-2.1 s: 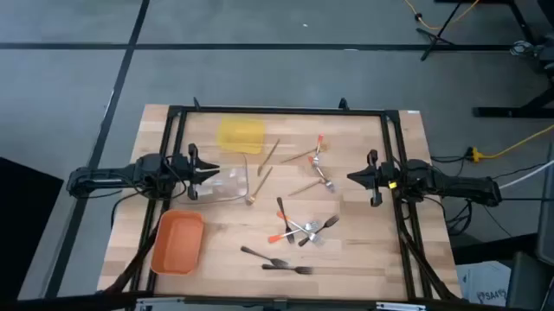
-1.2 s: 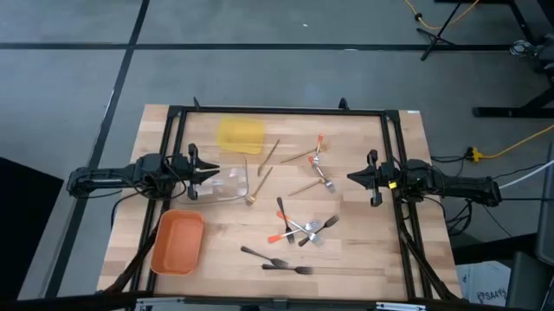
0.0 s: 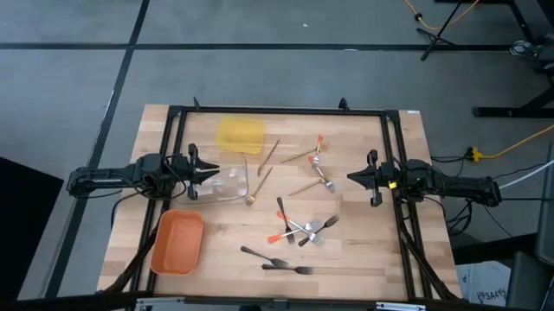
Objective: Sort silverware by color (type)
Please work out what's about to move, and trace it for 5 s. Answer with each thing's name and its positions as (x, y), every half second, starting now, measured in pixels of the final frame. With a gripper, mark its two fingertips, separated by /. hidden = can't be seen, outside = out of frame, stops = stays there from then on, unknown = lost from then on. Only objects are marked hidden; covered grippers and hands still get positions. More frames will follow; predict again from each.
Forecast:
robot's right gripper: (347, 177)/(347, 177) (347, 177)/(347, 176) (348, 182)/(346, 171) (348, 183)/(346, 170) (351, 179)/(348, 168) (357, 170)/(353, 159) (337, 166)/(338, 152) (310, 155)/(314, 140) (287, 156)/(288, 142) (276, 160)/(276, 147) (267, 164)/(267, 151)

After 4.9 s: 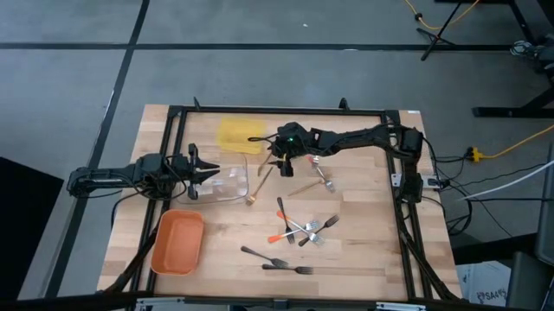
robot's right gripper: (268, 164)/(267, 151) (267, 168)/(266, 155) (262, 171)/(262, 158) (261, 170)/(261, 158) (261, 172)/(260, 160) (261, 171)/(261, 163) (261, 170)/(261, 165) (261, 168)/(261, 166) (261, 166)/(261, 166) (265, 162)/(265, 162) (263, 150)/(263, 150)

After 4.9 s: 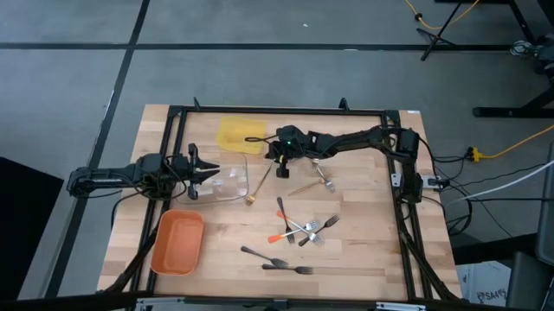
gold fork: (274, 152) (263, 144) (252, 136) (241, 129) (241, 131) (241, 134) (241, 136) stops
robot's right gripper: (265, 156)/(265, 156) (249, 132)/(249, 132) (235, 123)/(235, 123) (232, 127)/(233, 127) (234, 129)/(234, 129) (236, 135)/(236, 135) (237, 136)/(237, 136) (237, 137)/(237, 135) (236, 138)/(237, 135) (239, 133)/(239, 129) (250, 134)/(250, 131)

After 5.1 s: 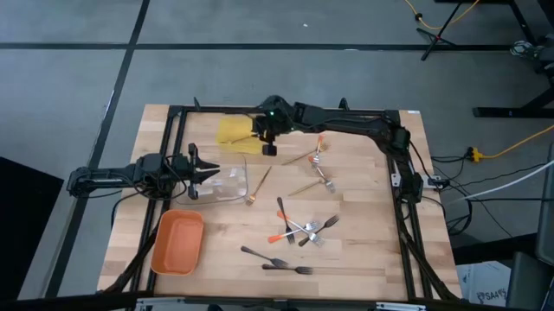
robot's right gripper: (252, 138)/(252, 135) (268, 178)/(266, 175) (262, 185)/(260, 182) (261, 179)/(259, 177) (259, 182)/(258, 179) (260, 186)/(258, 183) (263, 187)/(262, 184) (265, 185)/(264, 182) (272, 188)/(271, 185) stops

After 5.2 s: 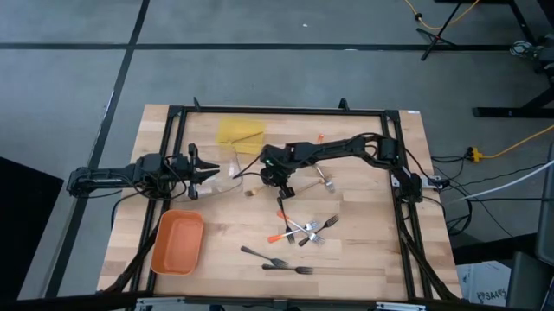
gold fork: (263, 187) (270, 186) (271, 173) (261, 152) (250, 131) (243, 123) (241, 130) (241, 132) (240, 135) stops
robot's right gripper: (272, 186)/(272, 186) (278, 183)/(278, 183) (279, 168)/(279, 168) (278, 148)/(278, 148) (260, 122)/(260, 122) (250, 121)/(250, 121) (246, 130)/(246, 130) stops

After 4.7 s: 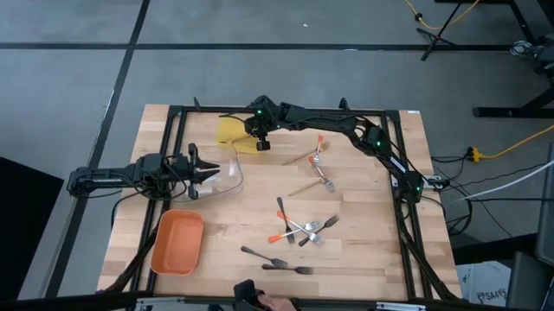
robot's right gripper: (248, 131)/(247, 129) (256, 131)/(256, 129) (279, 135)/(279, 132) (302, 149)/(301, 147) (310, 150)/(309, 148) (333, 157)/(333, 154) (325, 157)/(324, 155) (319, 149)/(319, 147) (316, 153)/(315, 151) stops

